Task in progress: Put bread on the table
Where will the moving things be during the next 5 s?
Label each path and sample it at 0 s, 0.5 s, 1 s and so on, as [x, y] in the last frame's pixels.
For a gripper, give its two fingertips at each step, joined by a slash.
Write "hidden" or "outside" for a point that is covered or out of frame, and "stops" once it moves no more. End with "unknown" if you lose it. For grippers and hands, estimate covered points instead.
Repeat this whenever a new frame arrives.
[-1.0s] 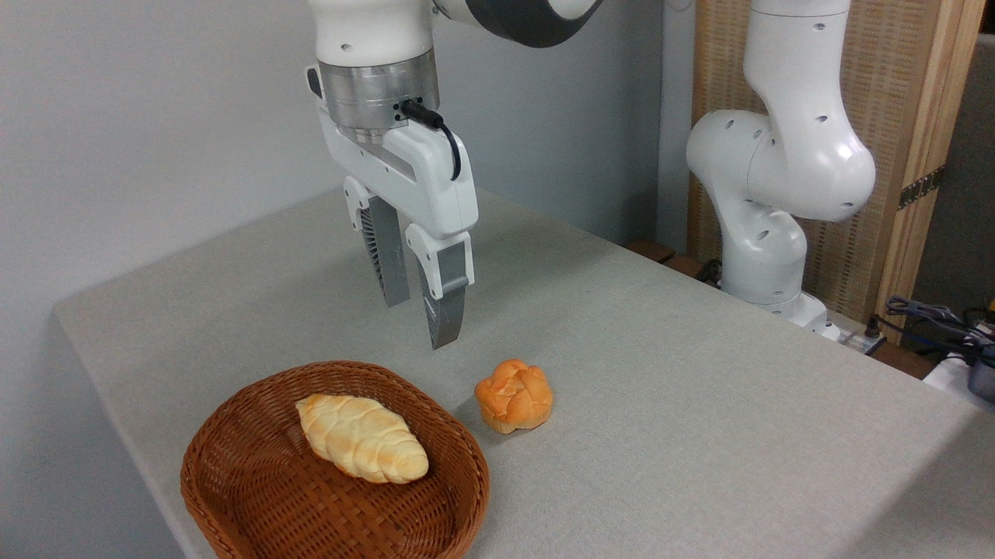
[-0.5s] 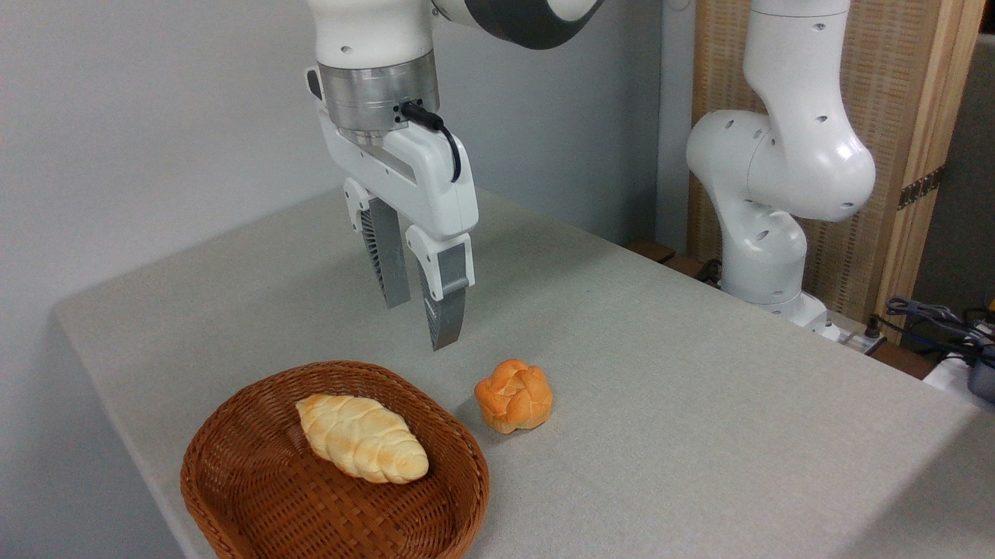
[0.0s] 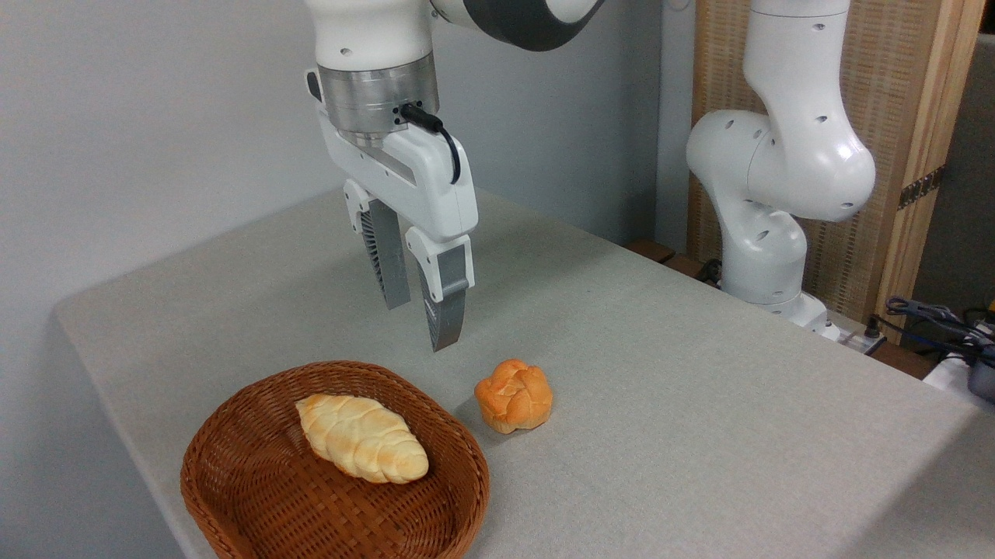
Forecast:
long golden croissant: [362, 438] [362, 438] [362, 438] [362, 438] [359, 437] [342, 431] [325, 426] [328, 393] [398, 318] [437, 307] [471, 320]
robot gripper: [445, 348]/[398, 306] [443, 349]/[398, 309] [398, 395]/[366, 347] [370, 455]/[377, 395] [359, 483]/[374, 422] [344, 468]/[358, 417] [329, 453]/[341, 413] [334, 413]/[342, 379] [412, 334]/[406, 309] [452, 321]/[441, 298] [487, 337]/[473, 312]

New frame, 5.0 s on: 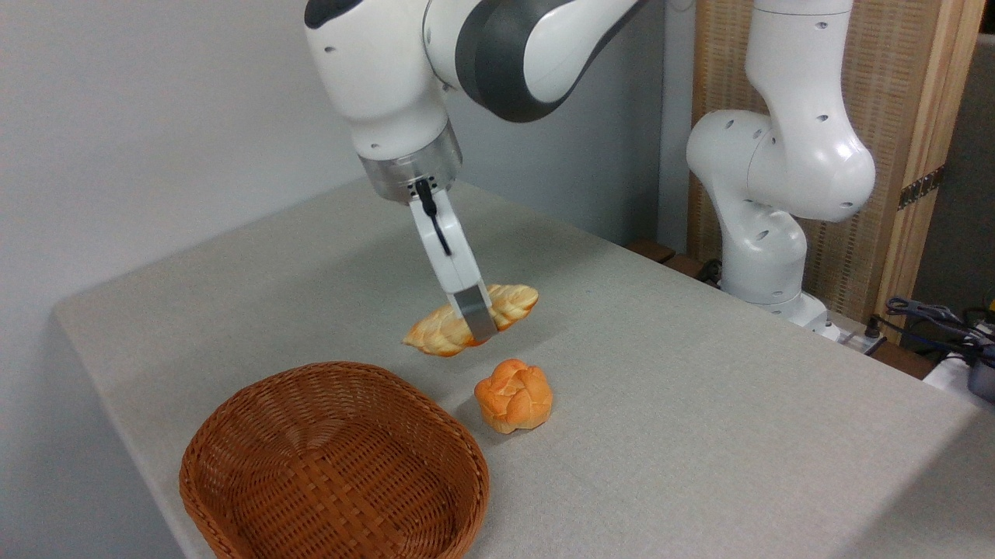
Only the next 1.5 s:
long golden croissant: [471, 320] [490, 356] stops
robot gripper: [487, 337]/[473, 312] [456, 360]/[448, 326] [418, 354]/[379, 315] [423, 366]/[364, 334]

